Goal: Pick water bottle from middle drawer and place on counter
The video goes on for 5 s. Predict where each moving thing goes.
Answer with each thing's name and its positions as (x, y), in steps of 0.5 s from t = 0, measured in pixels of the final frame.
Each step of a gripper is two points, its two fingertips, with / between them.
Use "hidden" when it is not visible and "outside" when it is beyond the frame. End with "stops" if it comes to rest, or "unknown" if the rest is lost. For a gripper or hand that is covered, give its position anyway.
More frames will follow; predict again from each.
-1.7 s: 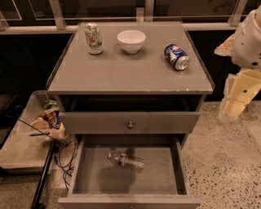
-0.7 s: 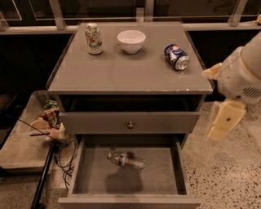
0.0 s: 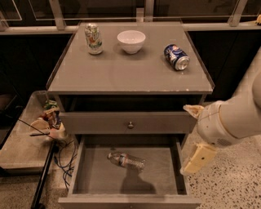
robot gripper: (184, 107)/(183, 173) (179, 107)/(175, 169) (173, 113)/(166, 170) (165, 121)/(157, 173) (157, 129)/(148, 177) (148, 137)/(140, 183) (139, 145)/(131, 189) (139, 145)/(130, 190) (139, 146)/(129, 188) (139, 146)/(129, 185) (140, 147)/(129, 183)

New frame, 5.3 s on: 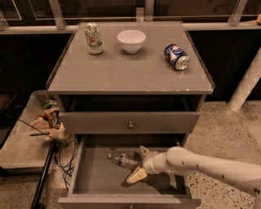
clear plastic water bottle: (127, 161) (127, 161) (126, 161) (125, 161) (125, 159) (126, 157) (129, 154) (134, 145) (137, 140) (138, 137) (139, 133)
robot gripper: (140, 147)/(128, 182) (140, 150)/(127, 182) (137, 153)/(126, 179) (134, 157)/(127, 173) (134, 156)/(129, 170) (135, 154)/(131, 167) (138, 150)/(134, 165) (143, 142)/(140, 156) (146, 136)/(143, 151) (148, 132)/(145, 148) (150, 127)/(146, 145)

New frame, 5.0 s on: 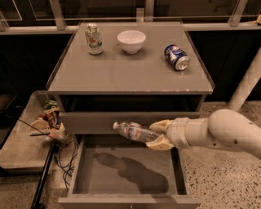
clear plastic water bottle: (139, 133) (142, 112) (146, 90) (147, 68) (147, 64) (142, 63) (139, 56) (135, 48) (130, 43) (128, 45) (125, 48)
robot gripper: (150, 127)/(146, 145) (155, 105)/(150, 124) (159, 82)/(155, 104) (161, 59)/(156, 81) (161, 56)/(156, 79) (156, 55)/(151, 77) (152, 49)/(147, 70) (148, 41)/(143, 60) (144, 36)/(137, 54) (141, 38)/(135, 55) (139, 41)/(133, 58)

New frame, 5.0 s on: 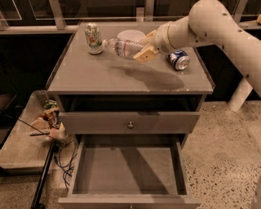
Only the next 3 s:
clear plastic water bottle: (125, 48) (125, 52) (124, 57) (125, 60) (127, 61) (128, 61) (129, 61)
robot gripper: (139, 41)/(133, 58) (139, 45)/(133, 61) (137, 50)/(132, 65) (138, 53)/(133, 67) (141, 51)/(134, 71) (144, 45)/(134, 75) (148, 40)/(135, 79)

